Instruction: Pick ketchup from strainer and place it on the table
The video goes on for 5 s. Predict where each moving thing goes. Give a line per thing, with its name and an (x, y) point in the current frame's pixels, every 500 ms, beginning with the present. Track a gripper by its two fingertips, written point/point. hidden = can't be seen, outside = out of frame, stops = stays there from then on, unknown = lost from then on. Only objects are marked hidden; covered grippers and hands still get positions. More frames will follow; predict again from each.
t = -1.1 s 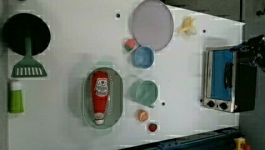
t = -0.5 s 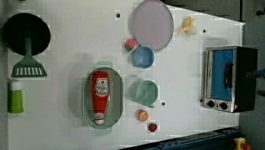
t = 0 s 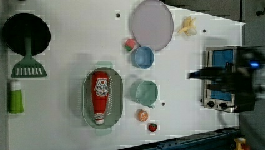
red ketchup bottle: (100, 94) (100, 94) (100, 94) (100, 94) (100, 94) (98, 95) (104, 101) (124, 101) (161, 81) (197, 65) (216, 64)
robot gripper: (188, 75)/(208, 87) (130, 94)/(147, 101) (96, 103)/(114, 110) (93, 102)/(109, 105) (92, 97)/(107, 98) (91, 96)/(105, 98) (96, 101)/(110, 103) (115, 100)/(131, 103) (152, 80)/(169, 82) (189, 63)/(205, 66) (210, 60)/(224, 65)

